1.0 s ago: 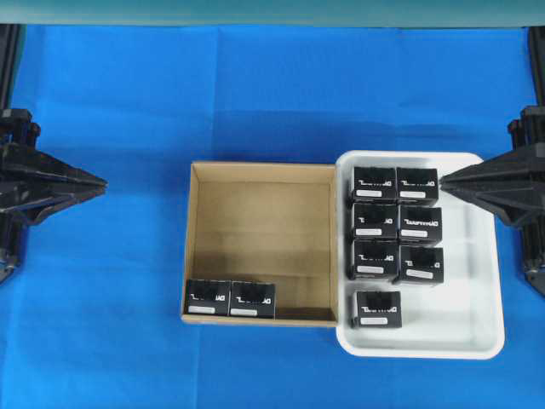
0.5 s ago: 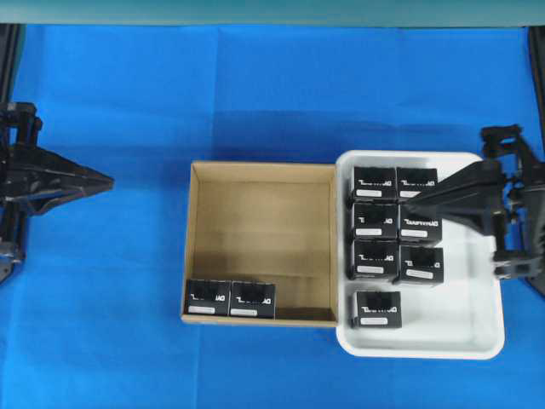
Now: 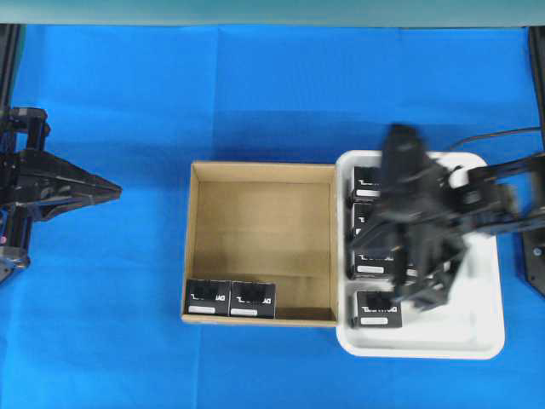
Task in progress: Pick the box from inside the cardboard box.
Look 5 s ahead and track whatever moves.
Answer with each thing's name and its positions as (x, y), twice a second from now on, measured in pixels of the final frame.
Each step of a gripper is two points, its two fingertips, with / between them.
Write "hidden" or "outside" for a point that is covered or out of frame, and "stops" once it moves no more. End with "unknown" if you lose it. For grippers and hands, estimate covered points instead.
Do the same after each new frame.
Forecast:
small black box with white label: (253, 300) (253, 300) (253, 300) (253, 300) (253, 300) (253, 300) (253, 299) (253, 290) (253, 269) (259, 266) (261, 265)
robot's right gripper: (359, 247)/(359, 247) (303, 266)/(303, 266) (269, 274)/(269, 273) (264, 287)/(264, 272) (249, 319)/(250, 259) (242, 321)/(244, 264) (245, 316)/(246, 260) (244, 299)/(246, 244) (246, 276)/(250, 222) (256, 287)/(253, 231) (259, 292)/(246, 236)

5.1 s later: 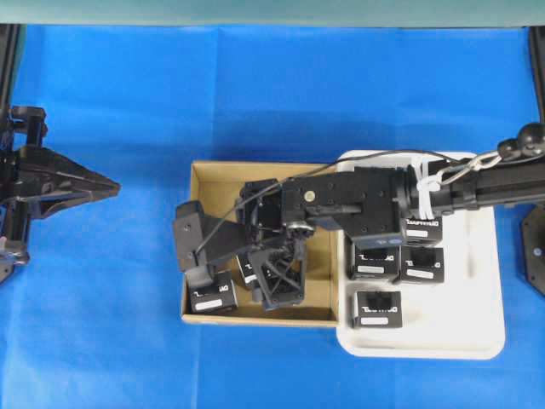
small black box with white label: (261, 265) (261, 266) (263, 267) (264, 268) (293, 257) (321, 245) (395, 279) (442, 309) (429, 312) (424, 310) (423, 307)
robot's right gripper: (259, 292)/(246, 236) (262, 299)/(249, 244) (264, 300)/(252, 247) (263, 290)/(257, 256) (257, 251)/(256, 214) (303, 257)/(300, 214) (411, 304)/(410, 261) (438, 334)/(436, 294) (430, 337)/(428, 300) (418, 335)/(418, 300) (415, 336)/(415, 293)

